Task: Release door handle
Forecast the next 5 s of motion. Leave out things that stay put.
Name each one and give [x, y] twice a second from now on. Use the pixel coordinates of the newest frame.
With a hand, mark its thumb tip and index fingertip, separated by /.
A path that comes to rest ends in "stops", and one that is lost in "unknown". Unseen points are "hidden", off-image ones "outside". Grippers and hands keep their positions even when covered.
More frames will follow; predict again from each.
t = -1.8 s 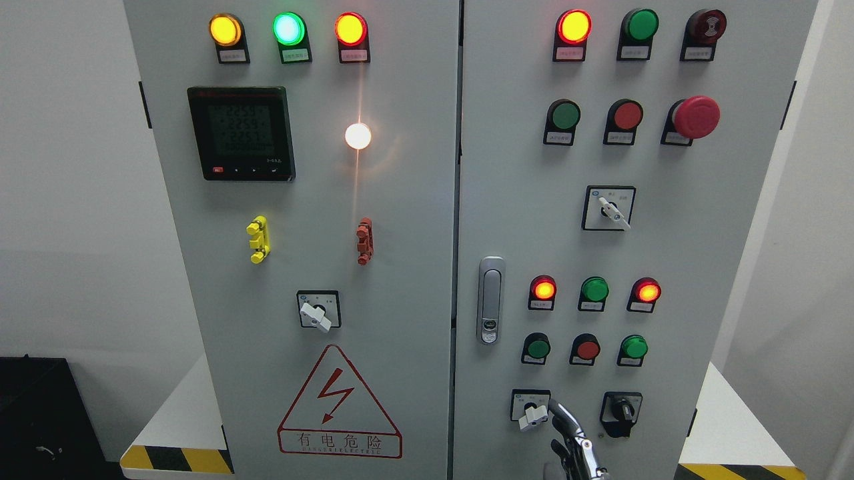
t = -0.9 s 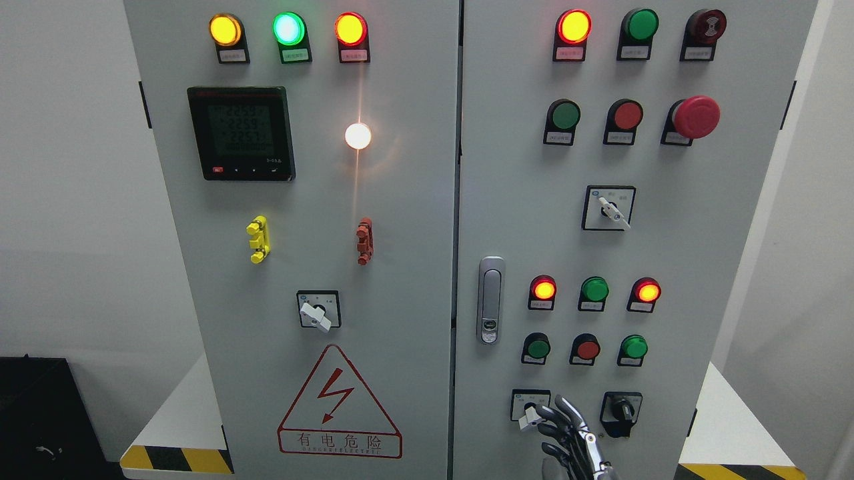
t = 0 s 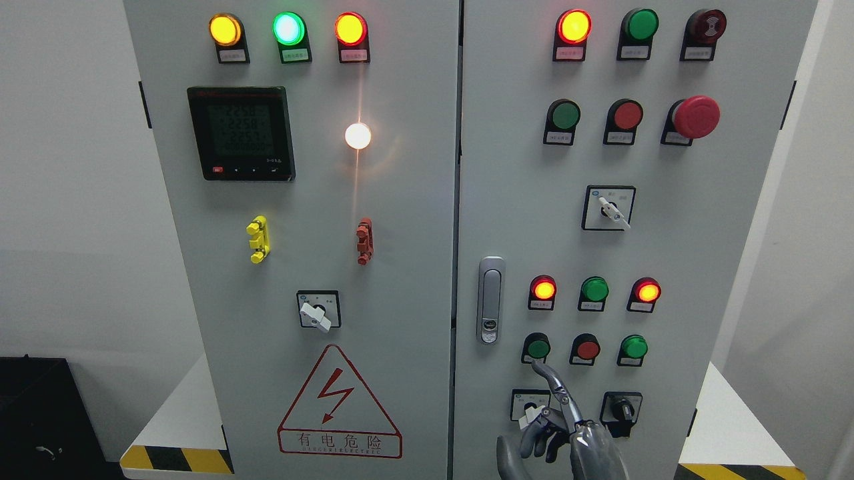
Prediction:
robot hand: [503, 439]/[535, 363] [497, 435]/[528, 357] [491, 430]/[519, 352] [483, 420]/[510, 345] [474, 409]/[499, 336] [470, 400]/[492, 328] stops

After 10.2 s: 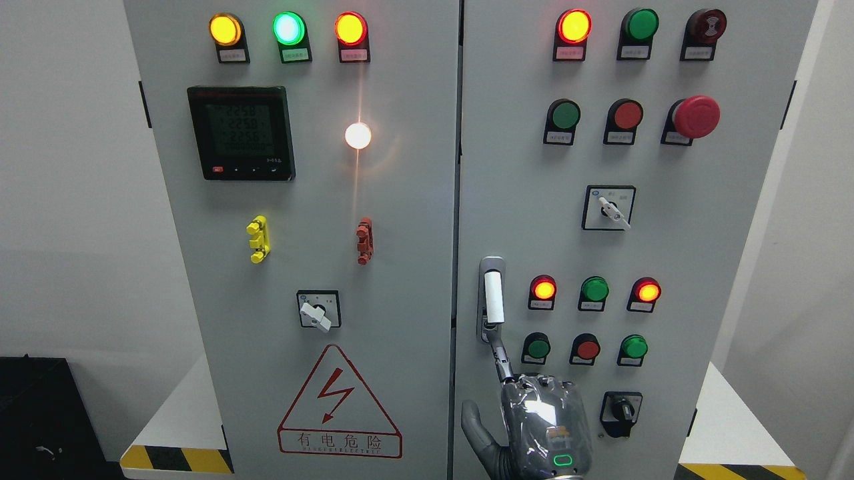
robot hand: [468, 403]/[490, 333] [471, 411]/[492, 353] [478, 407]/[502, 385] [477, 397]/[513, 404] [472, 371]/[517, 386] [472, 352]/[519, 370] [471, 336]/[520, 356] [468, 331]/[518, 348] [466, 325]/[515, 341] [466, 320]/[514, 336] [472, 318]/[516, 336]

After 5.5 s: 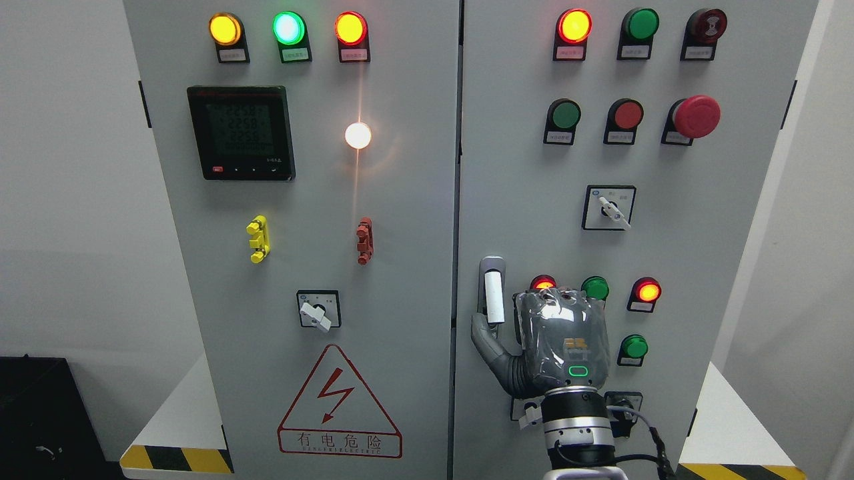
silver door handle: [494, 296] [495, 296] [498, 296] [499, 295] [501, 294] [504, 293] [506, 292] [507, 291] stops
robot hand: [478, 316]/[518, 336] [480, 315]/[520, 335] [484, 313]/[524, 333] [488, 313]/[528, 332] [493, 311]/[533, 330] [498, 310]/[536, 329] [502, 308]/[539, 328] [504, 307]/[542, 327] [507, 304]/[543, 325] stops

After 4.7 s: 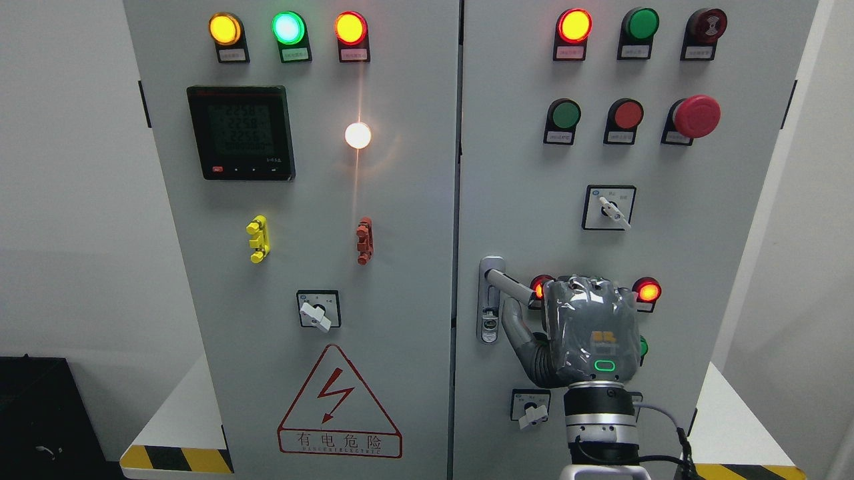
robot hand: [510, 301]/[547, 323] [511, 299]/[550, 321] [513, 297]/[551, 320] [514, 296]/[552, 319] [517, 301]/[554, 325] [521, 317]/[557, 341] [526, 333]/[560, 357] [534, 344]/[564, 350] [556, 354]/[581, 323] [587, 356]/[622, 283] [595, 355]/[635, 279]

